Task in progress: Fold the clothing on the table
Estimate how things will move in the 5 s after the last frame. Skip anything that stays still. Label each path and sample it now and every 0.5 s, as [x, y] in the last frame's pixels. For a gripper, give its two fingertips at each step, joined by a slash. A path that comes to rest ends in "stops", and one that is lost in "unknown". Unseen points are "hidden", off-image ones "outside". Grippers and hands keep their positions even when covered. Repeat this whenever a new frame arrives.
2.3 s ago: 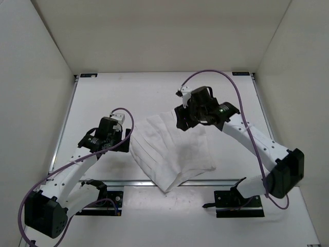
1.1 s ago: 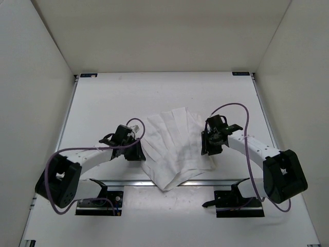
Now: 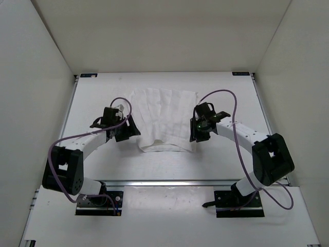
white pleated skirt: [163, 119] [163, 119] [165, 121] [165, 121] [165, 121] [165, 121] [165, 117] [165, 117] [162, 117] [154, 109] [159, 81]
left gripper: [129, 139]/[140, 134] [128, 142]/[140, 137] [129, 144]/[141, 138] [130, 144]/[141, 139] [133, 146]/[142, 142] [140, 150]/[144, 148] [140, 140]/[142, 138] [136, 129]/[137, 128] [132, 112]/[133, 111] [128, 80]/[128, 78] [130, 83]/[130, 81]
right gripper: [197, 142]/[190, 142] [195, 149]/[189, 149] [199, 150]/[193, 149] [198, 151]/[194, 150] [198, 152]/[195, 151] [196, 152]/[194, 151] [194, 147]/[193, 146] [198, 134]/[197, 132] [202, 116]/[201, 114] [200, 88]/[199, 86] [198, 78]/[197, 76]

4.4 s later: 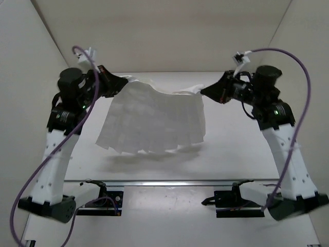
white pleated skirt: [153, 117] [158, 73] [160, 124] [163, 135] [165, 144] [162, 143] [162, 138] [162, 136] [162, 136] [169, 129] [179, 121]
left gripper: [127, 82]/[128, 80] [128, 68]/[129, 66] [138, 155]/[139, 153] [137, 162]/[139, 160] [136, 166]/[137, 164] [134, 139]/[134, 137] [128, 123]/[134, 118] [126, 141]/[135, 136] [131, 153]/[136, 150] [143, 145]/[145, 143] [157, 132]/[158, 130]
right gripper: [201, 94]/[200, 92] [198, 64]/[197, 62] [196, 145]/[195, 144] [201, 159]/[200, 157] [206, 171]/[205, 169] [199, 132]/[198, 130] [206, 119]/[199, 117] [205, 134]/[197, 129] [201, 139]/[196, 136] [202, 127]/[200, 125] [206, 112]/[204, 110]

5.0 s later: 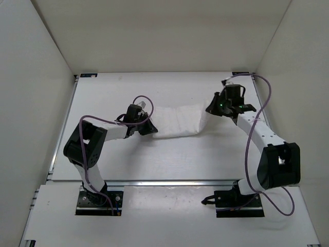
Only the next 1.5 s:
white pleated skirt: [179, 121] [175, 121] [171, 120] [170, 120]
left gripper: [157, 132]/[158, 130] [154, 133]/[156, 130] [151, 134]/[155, 130] [142, 135]/[150, 131]
right gripper: [207, 112]/[205, 110] [186, 119]/[182, 117] [166, 126]/[159, 125] [182, 128]/[174, 125]

